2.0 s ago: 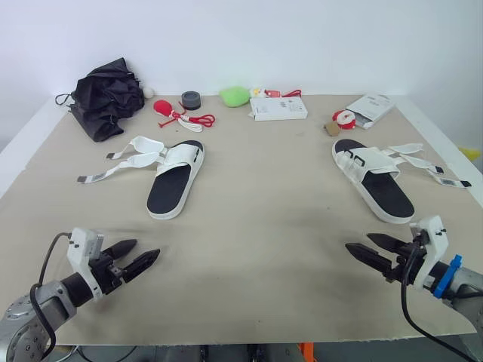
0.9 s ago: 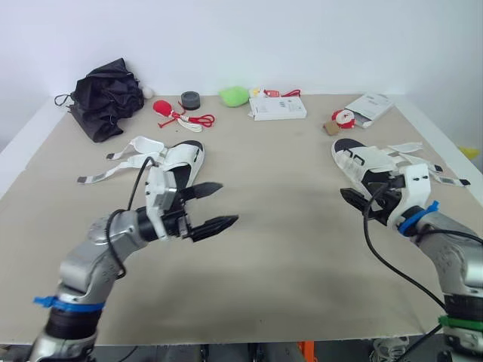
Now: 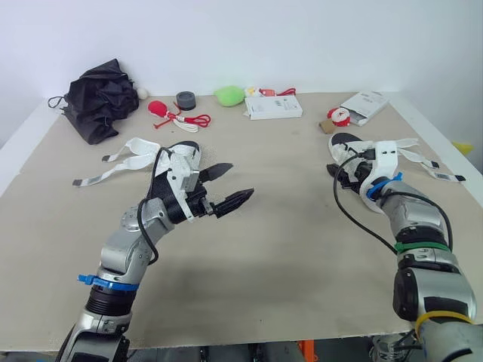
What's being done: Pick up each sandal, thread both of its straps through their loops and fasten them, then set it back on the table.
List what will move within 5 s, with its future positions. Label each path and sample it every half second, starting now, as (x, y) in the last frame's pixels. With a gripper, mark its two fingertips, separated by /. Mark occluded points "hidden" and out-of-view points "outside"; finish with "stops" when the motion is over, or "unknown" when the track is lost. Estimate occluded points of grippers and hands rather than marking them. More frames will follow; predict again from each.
white and black sandal: (371, 172) (361, 170) (340, 178) (309, 192) (279, 206) (266, 211) (264, 211) (262, 210) stops
left gripper: (233, 165)/(254, 189) (223, 165)/(244, 189) (215, 170)/(234, 195) (210, 179)/(224, 207) (204, 187)/(214, 218) (206, 194)/(215, 226) (209, 194)/(215, 219) (222, 201)/(225, 207) (225, 210)/(228, 214) (224, 216)/(227, 220) (224, 219)/(227, 223)
right gripper: (348, 156)/(327, 166) (345, 155)/(331, 163) (330, 169)/(321, 176) (308, 192)/(301, 200) (286, 215)/(281, 225) (273, 225)/(268, 235) (269, 225)/(264, 235) (266, 225)/(261, 234) (264, 224)/(259, 233) stops

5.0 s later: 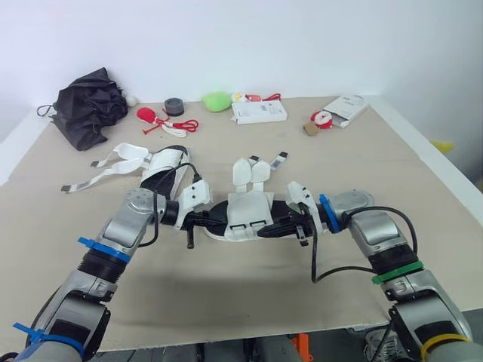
white and black sandal: (260, 212) (263, 213) (266, 213) stops
right gripper: (262, 225)/(257, 234) (265, 225)/(260, 234) (277, 221)/(269, 242) (291, 162)/(284, 179) (274, 176)/(265, 186) (266, 170)/(259, 177) (259, 164)/(252, 169) (254, 158)/(248, 162) (252, 154)/(247, 157) (250, 150)/(245, 153) (251, 154)/(248, 156)

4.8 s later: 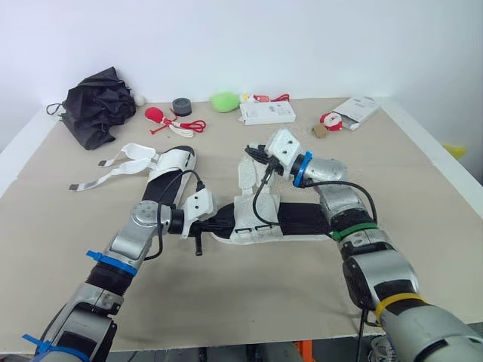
white and black sandal: (267, 214) (272, 215) (278, 218) (283, 226) (288, 233) (294, 241) (295, 235) (296, 232) (295, 232) stops
left gripper: (230, 224)/(233, 228) (235, 224)/(238, 228) (239, 224)/(242, 228) (243, 223)/(246, 228) (247, 223)/(250, 227) (251, 222)/(254, 227) stops
right gripper: (248, 148)/(244, 150) (256, 162)/(252, 165) (257, 185)/(254, 188) (260, 197)/(258, 201) (263, 210)/(261, 213) (266, 222)/(265, 226) (269, 200)/(269, 204) (275, 192)/(274, 196) (276, 192)/(275, 195) (278, 180)/(276, 183) (286, 175)/(282, 185)

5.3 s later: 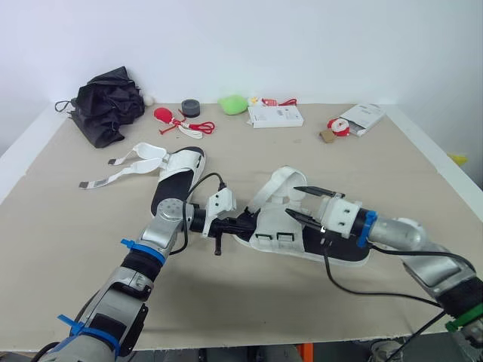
right gripper: (294, 188)/(285, 210) (288, 190)/(277, 204) (272, 197)/(263, 208) (255, 204)/(248, 211) (249, 207)/(247, 211) (268, 214)/(265, 217) (286, 220)/(284, 223) (297, 224)/(296, 227) (289, 218)/(288, 220) (290, 216)/(285, 228) (266, 219)/(261, 228)

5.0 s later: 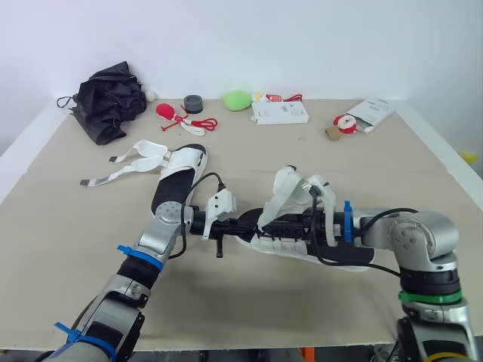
right gripper: (266, 219)/(261, 228) (247, 226)/(239, 236) (246, 224)/(242, 228) (249, 223)/(247, 225) (266, 221)/(264, 223) (282, 218)/(281, 220) (289, 213)/(288, 215) (289, 221)/(288, 223) (290, 217)/(288, 220) (290, 220)/(288, 222) (289, 228)/(288, 231)

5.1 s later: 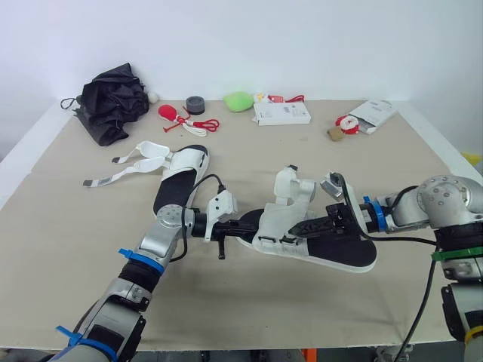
right gripper: (289, 230)/(288, 232) (290, 219)/(288, 221) (290, 217)/(288, 219) (290, 216)/(288, 219) (289, 227)/(288, 229) (287, 236)/(285, 239) (289, 236)/(287, 243) (297, 231)/(293, 246) (290, 259)/(281, 279) (288, 255)/(280, 269) (280, 255)/(275, 259)

